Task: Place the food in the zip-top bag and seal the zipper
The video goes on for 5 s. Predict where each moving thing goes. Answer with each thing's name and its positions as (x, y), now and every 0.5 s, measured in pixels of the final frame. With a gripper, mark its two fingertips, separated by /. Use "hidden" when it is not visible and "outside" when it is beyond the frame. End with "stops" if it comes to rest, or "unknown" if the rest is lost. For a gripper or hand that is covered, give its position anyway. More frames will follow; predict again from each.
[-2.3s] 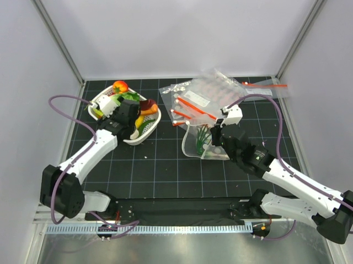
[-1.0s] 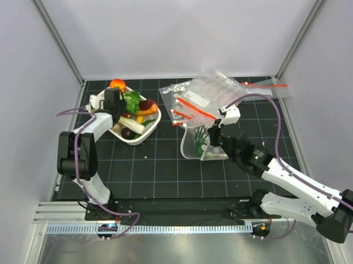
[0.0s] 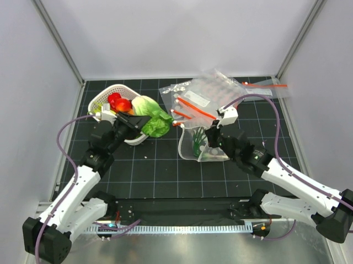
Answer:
green lettuce: (151, 116) (176, 128) (186, 146) (191, 157) (189, 157) (183, 151) (178, 148) (180, 152) (188, 155) (196, 155) (196, 153)
clear zip-top bag with white dots: (202, 143) (202, 143) (204, 144) (204, 144) (202, 145) (198, 146) (194, 150) (194, 154) (197, 155) (201, 153) (200, 152)
robot's left gripper: (148, 118)/(148, 116) (173, 131)/(174, 131) (185, 149)/(186, 150) (189, 158)/(191, 159) (187, 159)/(188, 160) (178, 150)/(180, 151) (176, 144)/(180, 145) (172, 143)/(184, 146) (169, 138)/(180, 141) (174, 145)/(184, 147) (176, 143)/(186, 145)
robot's right gripper: (207, 131)/(207, 131) (206, 132)/(206, 132) (210, 130)/(210, 130) (210, 129)/(210, 129) (192, 140)/(192, 140) (183, 143)/(183, 143) (178, 149)/(178, 149) (182, 147)/(183, 147) (193, 141)/(194, 141) (200, 137)/(201, 137) (201, 136)/(202, 136)

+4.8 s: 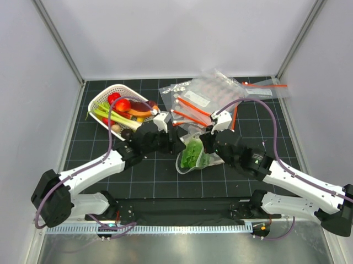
green lettuce: (195, 153) (197, 151) (197, 145) (198, 145) (198, 151) stops
red-orange tomato: (123, 106) (123, 106) (123, 106) (123, 106) (123, 106) (123, 106) (123, 106) (123, 106) (124, 104) (133, 100) (174, 126)
clear zip-top bag with white dots: (200, 153) (200, 150) (197, 143) (195, 142) (200, 148) stops
robot's left gripper: (174, 143)/(185, 146) (181, 148)/(182, 148) (189, 129)/(189, 129) (189, 128)/(189, 128) (173, 132)/(187, 133) (133, 112)/(150, 103) (110, 89)/(129, 80) (115, 104)/(132, 101) (119, 106)/(130, 104) (126, 99)/(138, 93) (168, 127)/(179, 128)
robot's right gripper: (201, 136)/(201, 136) (204, 136)/(204, 136) (204, 135)/(204, 135) (212, 130)/(212, 130) (207, 133)/(207, 133) (209, 132)/(209, 131) (209, 132)/(209, 132) (208, 132)/(208, 132) (207, 133)/(207, 133) (207, 133)/(207, 133) (203, 136)/(204, 135)

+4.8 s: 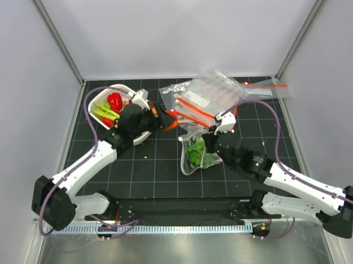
green lettuce: (199, 152) (199, 152) (200, 153) (201, 152) (203, 151) (206, 150) (205, 150) (206, 149) (204, 149) (187, 147) (186, 150)
red-orange tomato: (168, 120) (186, 138) (194, 146) (196, 144) (197, 143) (198, 151) (194, 159) (194, 159) (193, 158) (188, 155) (185, 159)
clear zip-top bag with white dots: (200, 151) (200, 151) (201, 151) (200, 150) (202, 146) (205, 148) (206, 150) (206, 150) (204, 150) (189, 147) (185, 149)
robot's left gripper: (161, 120)/(173, 117) (185, 135)/(195, 144) (191, 143)/(200, 153) (194, 138)/(204, 148) (197, 138)/(208, 147) (197, 139)/(211, 150) (192, 139)/(209, 151) (180, 137)/(194, 145) (189, 144)/(189, 144) (173, 133)/(173, 133) (175, 139)/(175, 139)
robot's right gripper: (204, 135)/(204, 135) (204, 136)/(204, 136) (207, 134)/(207, 134) (199, 137)/(200, 137) (200, 138)/(200, 138) (206, 138)/(206, 138) (210, 135)/(210, 135) (210, 134)/(211, 134) (209, 135)/(209, 135) (191, 143)/(191, 143) (195, 141)/(195, 141)

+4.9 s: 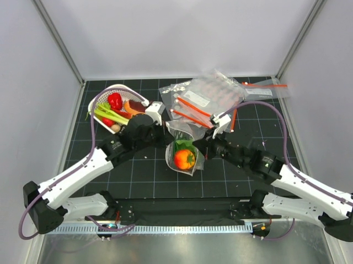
green lettuce: (185, 150) (187, 152) (184, 152) (182, 151) (180, 151) (180, 150) (179, 150) (172, 151) (165, 151) (163, 152) (162, 153)
red-orange tomato: (184, 160) (193, 156) (195, 150) (192, 149) (191, 149) (190, 145) (176, 140) (163, 137) (153, 138) (147, 142) (146, 146)
clear zip-top bag with white dots: (185, 148) (186, 150) (183, 150) (179, 149) (177, 149) (177, 149) (175, 150) (169, 149) (163, 147) (160, 147) (160, 150)
robot's left gripper: (174, 138)/(174, 138) (177, 141)/(177, 141) (174, 138)/(174, 138) (168, 135)/(169, 135) (167, 136)/(167, 136) (166, 136)/(166, 136) (163, 138)/(163, 138) (154, 140)/(154, 140) (150, 144)/(150, 144) (147, 147)/(147, 147) (144, 148)/(144, 148)
robot's right gripper: (194, 142)/(194, 142) (192, 135)/(192, 135) (189, 142)/(201, 137) (186, 150)/(198, 142) (184, 152)/(199, 142) (186, 148)/(198, 140) (169, 141)/(181, 134) (156, 140)/(168, 133) (150, 141)/(160, 135) (144, 148)/(153, 141) (144, 154)/(157, 143)

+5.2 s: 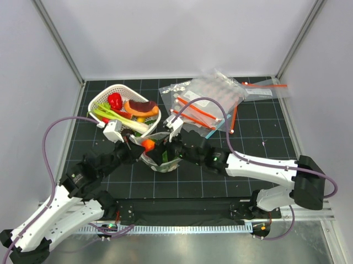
green lettuce: (162, 153) (157, 152) (157, 152) (157, 152) (156, 151) (155, 149) (155, 149) (155, 149) (156, 148) (160, 145) (165, 146)
red-orange tomato: (148, 147) (143, 146) (143, 143) (144, 143) (141, 142) (140, 143) (140, 144) (139, 144) (139, 143) (141, 141) hidden
robot's left gripper: (144, 147)/(144, 147) (144, 147)/(144, 147) (144, 146)/(144, 146) (144, 146)/(144, 146) (144, 146)/(145, 146) (145, 146)/(145, 146) (143, 147)/(143, 147) (143, 146)/(144, 146) (146, 145)/(146, 145) (148, 143)/(148, 143) (149, 141)/(149, 141)
robot's right gripper: (147, 153)/(160, 141) (149, 153)/(151, 151) (148, 154)/(149, 153) (148, 148)/(149, 147) (141, 152)/(141, 151) (147, 143)/(147, 143) (140, 153)/(140, 153) (153, 147)/(163, 134) (161, 147)/(174, 133) (173, 130)/(188, 117) (176, 137)/(176, 137)

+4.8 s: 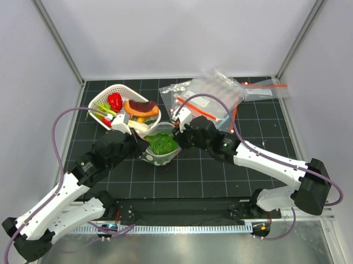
green lettuce: (162, 144) (171, 150) (169, 151) (167, 150) (169, 150) (178, 148) (193, 160) (192, 160) (191, 161) (191, 163) (189, 163)
red-orange tomato: hidden (156, 141) (158, 139) (156, 139) (157, 139) (162, 139) (183, 146) (181, 146) (179, 146) (178, 151) (177, 152)
clear zip-top bag with white dots: (161, 144) (170, 151) (168, 151) (164, 149) (166, 149) (173, 148) (190, 159) (188, 157) (187, 158) (185, 162) (184, 162)
robot's left gripper: (148, 142)/(148, 142) (152, 133)/(152, 133) (154, 133)/(154, 133) (152, 134)/(152, 134) (152, 134)/(152, 134) (148, 135)/(160, 132) (142, 136)/(159, 138) (156, 135)/(172, 140) (155, 132)/(169, 138) (165, 134)/(176, 139) (176, 139)/(177, 140)
robot's right gripper: (174, 138)/(179, 133) (179, 146)/(179, 146) (171, 163)/(181, 148) (165, 166)/(177, 146) (157, 167)/(163, 154) (173, 148)/(173, 148) (185, 144)/(185, 144) (184, 147)/(184, 147) (181, 150)/(182, 150) (175, 162)/(175, 162) (174, 164)/(174, 164)

